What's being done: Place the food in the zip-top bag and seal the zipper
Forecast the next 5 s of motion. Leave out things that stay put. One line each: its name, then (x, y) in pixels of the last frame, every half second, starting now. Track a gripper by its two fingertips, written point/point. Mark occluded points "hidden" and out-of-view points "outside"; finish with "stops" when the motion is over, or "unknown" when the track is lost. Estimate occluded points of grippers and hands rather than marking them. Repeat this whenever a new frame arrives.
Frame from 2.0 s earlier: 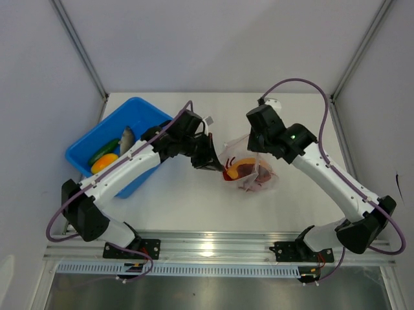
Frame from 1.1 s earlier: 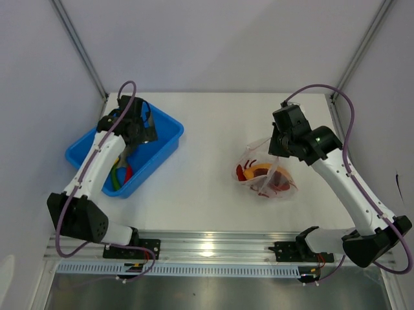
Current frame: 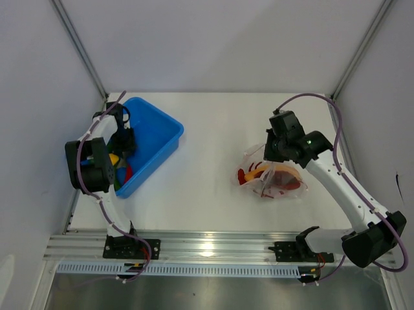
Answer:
clear zip-top bag: (268, 173) (270, 173) (272, 173) (273, 172) (273, 172) (273, 172) (274, 171) (280, 170) (281, 170) (264, 176) (263, 182)
grey toy fish: (126, 146) (126, 146) (126, 146) (126, 146) (126, 146) (123, 136) (148, 125) (212, 150) (231, 175) (235, 189) (245, 188)
red toy lobster: (255, 176) (256, 175) (258, 175) (259, 174) (259, 174) (259, 174) (260, 173) (264, 169) (265, 171) (255, 179) (254, 189)
orange and maroon meat slice: (273, 176) (275, 176) (277, 175) (278, 175) (278, 175) (278, 175) (279, 174) (284, 173) (284, 174) (273, 178) (267, 186)
robot's left gripper: (124, 157)/(133, 156) (122, 155)/(129, 154) (121, 160)/(128, 159) (116, 162)/(131, 160) (124, 161)/(124, 161) (125, 156)/(125, 156) (144, 142)/(144, 142) (204, 169)/(204, 169) (219, 192)/(219, 192) (222, 204)/(222, 204) (236, 201)/(236, 201)
robot's right gripper: (266, 156)/(266, 156) (269, 156)/(269, 156) (269, 156)/(269, 156) (269, 156)/(269, 156) (270, 156)/(270, 156) (270, 155)/(270, 155) (272, 153)/(272, 153) (276, 151)/(276, 151) (275, 150)/(275, 150) (261, 158)/(261, 158) (260, 167)/(260, 167)

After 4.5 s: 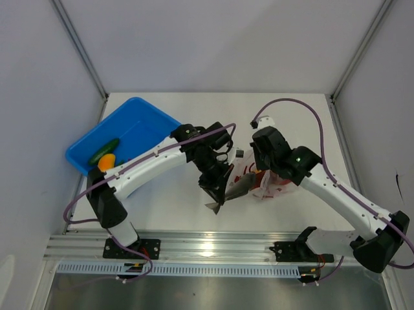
clear zip-top bag: (262, 177) (263, 183) (262, 185) (259, 185) (258, 182) (265, 175) (272, 168) (271, 165) (266, 170) stops
grey toy fish: (235, 191) (246, 187) (245, 195) (256, 189) (246, 186) (251, 177) (270, 169) stops
red toy lobster: (254, 180) (254, 190) (255, 192) (251, 192) (246, 185) (251, 179) (261, 173) (259, 170) (252, 175) stops
orange and maroon meat slice: (272, 178) (267, 187) (267, 190) (264, 190) (260, 185) (270, 177) (276, 174) (273, 172) (271, 174) (273, 174) (275, 173)
robot's left gripper: (222, 204)/(222, 204) (237, 201)/(237, 201) (239, 207)/(239, 207) (250, 200)/(252, 199) (231, 191)/(250, 182) (199, 162)/(218, 165) (154, 157)/(178, 156) (129, 162)/(151, 155) (104, 164)/(125, 157) (89, 164)/(109, 158) (93, 164)/(113, 160)
robot's right gripper: (260, 159)/(260, 159) (260, 167)/(260, 167) (262, 167)/(262, 167) (257, 168)/(257, 168) (251, 166)/(251, 166) (260, 158)/(260, 158) (279, 146)/(279, 146) (276, 143)/(276, 143) (255, 157)/(255, 157) (254, 156)/(254, 156) (260, 156)/(260, 156)

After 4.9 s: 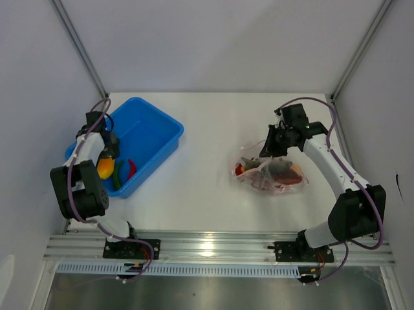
clear zip-top bag: (268, 170) (269, 170) (271, 170) (272, 170) (270, 168) (259, 166) (242, 160) (235, 155) (237, 151) stops
grey toy fish: (269, 166) (271, 167) (273, 167) (274, 167) (272, 166) (262, 165) (244, 159) (239, 155) stops
yellow-orange mango: (106, 167) (106, 167) (107, 167) (115, 157) (163, 142) (203, 127) (224, 114) (232, 124) (234, 142) (231, 147) (233, 148)
red toy lobster: (253, 173) (254, 175) (255, 175) (256, 175) (254, 172) (244, 169) (228, 163) (223, 158) stops
orange and maroon meat slice: (275, 173) (275, 174) (276, 174) (277, 173) (275, 172) (264, 172) (245, 167) (239, 163) stops
robot's left gripper: (91, 162)/(111, 159) (96, 166)/(116, 164) (101, 166)/(113, 165) (106, 160)/(119, 156) (161, 138)/(173, 133) (204, 118)/(213, 114) (228, 108)/(235, 107) (236, 117)/(243, 117) (235, 131)/(244, 131) (213, 124)/(231, 125) (196, 137)/(210, 136)
robot's right gripper: (260, 155)/(260, 155) (260, 157)/(260, 157) (261, 157)/(261, 157) (264, 157)/(264, 157) (264, 152)/(264, 152) (256, 147)/(256, 147) (244, 142)/(244, 142) (237, 133)/(237, 133) (239, 128)/(239, 128) (238, 129)/(238, 129) (239, 132)/(239, 132)

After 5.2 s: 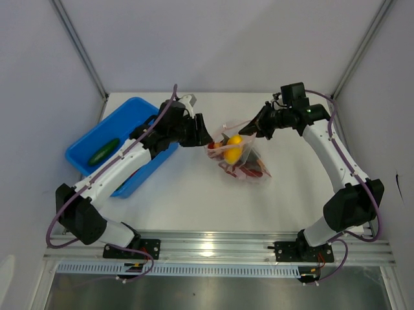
clear zip-top bag: (237, 152) (238, 144) (237, 140) (240, 153) (256, 170) (248, 151) (251, 156) (256, 161) (260, 164) (264, 168) (263, 167)
grey toy fish: (241, 154) (242, 146) (242, 144) (250, 160) (271, 173) (256, 158) (263, 162) (269, 163) (273, 164) (277, 165) (277, 164)
yellow-orange mango: (234, 149) (243, 148) (249, 151) (247, 164) (257, 175) (253, 162) (258, 164) (261, 168) (264, 171) stops
red toy lobster: (224, 156) (227, 149) (228, 148) (230, 160) (240, 168) (236, 152) (237, 157) (240, 162) (242, 166) (244, 170) (243, 169)
orange and maroon meat slice: (241, 160) (237, 152) (232, 149) (234, 164) (254, 179) (241, 161) (249, 167) (256, 171) (261, 172) (267, 174) (267, 173)
robot's left gripper: (201, 141)/(212, 140) (223, 146)/(223, 146) (239, 130)/(239, 130) (232, 137)/(232, 137) (230, 157)/(230, 157) (235, 140)/(238, 140) (196, 129)/(214, 128) (130, 154)/(152, 146) (112, 171)/(133, 162) (115, 178)/(135, 171) (114, 175)/(134, 169)
robot's right gripper: (240, 132)/(240, 132) (245, 137)/(245, 137) (245, 126)/(245, 126) (258, 124)/(258, 124) (265, 155)/(265, 155) (268, 141)/(268, 141) (262, 146)/(262, 146) (260, 157)/(260, 157) (255, 159)/(255, 159) stops

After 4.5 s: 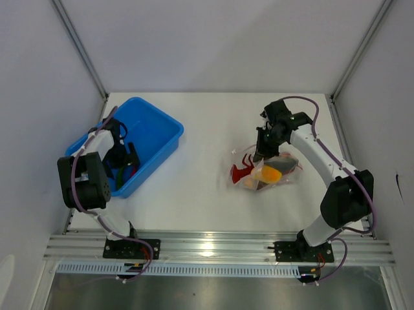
clear zip-top bag: (264, 168) (263, 167) (263, 167) (263, 167) (263, 167) (263, 167) (263, 167) (263, 166) (264, 165) (259, 163) (248, 161)
grey toy fish: (277, 165) (277, 164) (276, 164) (276, 164) (276, 164) (276, 164) (276, 164) (276, 164) (278, 163) (274, 163) (262, 165)
yellow-orange mango: (267, 174) (265, 174) (264, 174) (264, 174) (264, 174) (264, 174) (264, 174) (264, 173) (265, 172) (261, 169) (249, 168)
red chili pepper: (134, 169) (132, 169) (131, 169) (129, 170) (127, 172) (127, 171) (126, 171) (127, 171) (127, 163) (141, 141) (172, 124)
red toy lobster: (244, 170) (243, 169) (242, 169) (242, 168) (242, 168) (242, 168) (242, 168) (242, 167) (243, 165) (240, 161) (230, 156)
orange and maroon meat slice: (267, 174) (267, 173) (266, 173) (266, 173) (266, 173) (266, 173) (266, 173) (266, 172) (267, 171) (262, 170) (249, 170)
robot's left gripper: (115, 178)/(135, 171) (114, 175)/(134, 169) (109, 162)/(128, 154) (132, 167)/(144, 156) (133, 174)/(145, 163) (130, 166)/(143, 155) (121, 171)/(134, 159) (124, 174)/(133, 168) (127, 168)/(127, 168) (126, 125)/(126, 125) (179, 107)/(179, 107)
robot's right gripper: (254, 160)/(254, 160) (253, 159)/(253, 159) (252, 159)/(252, 159) (251, 159)/(251, 159) (252, 159)/(252, 159) (253, 158)/(253, 158) (253, 158)/(253, 158) (254, 158)/(254, 158) (256, 155)/(256, 155) (253, 150)/(253, 150) (244, 147)/(244, 147)

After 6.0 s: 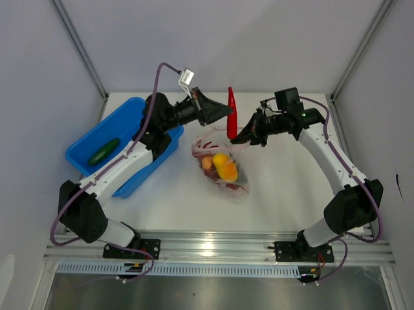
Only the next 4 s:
clear zip-top bag: (222, 160) (226, 161) (227, 161) (230, 157) (233, 152) (237, 146) (240, 146) (246, 151) (258, 167)
grey toy fish: (234, 169) (240, 170) (242, 168) (246, 163) (248, 157) (250, 150) (254, 153) (261, 160) (276, 169)
yellow-orange mango: (225, 167) (229, 169) (230, 167) (233, 163) (237, 158) (241, 152) (244, 154) (250, 160) (264, 175)
red chili pepper: (232, 114) (230, 119) (228, 121) (229, 126) (233, 135) (237, 145) (237, 145) (237, 147) (246, 167)
red toy lobster: (208, 153) (210, 155) (211, 154) (214, 150) (220, 146) (226, 142) (228, 140) (231, 142) (237, 159)
orange and maroon meat slice: (219, 171) (225, 174) (227, 172) (230, 167) (233, 161) (237, 155) (239, 155) (242, 160) (257, 174)
robot's left gripper: (233, 109)/(233, 109) (231, 119)/(231, 119) (226, 116)/(226, 116) (225, 116)/(225, 116) (234, 140)/(234, 140) (236, 150)/(238, 147) (200, 126)/(212, 129) (135, 146)/(153, 134) (107, 164)/(125, 153)
robot's right gripper: (232, 142)/(232, 142) (234, 144)/(234, 144) (233, 141)/(233, 141) (233, 137)/(233, 137) (235, 131)/(235, 131) (236, 129)/(236, 129) (241, 133)/(241, 133) (251, 136)/(251, 136) (252, 150)/(252, 150)

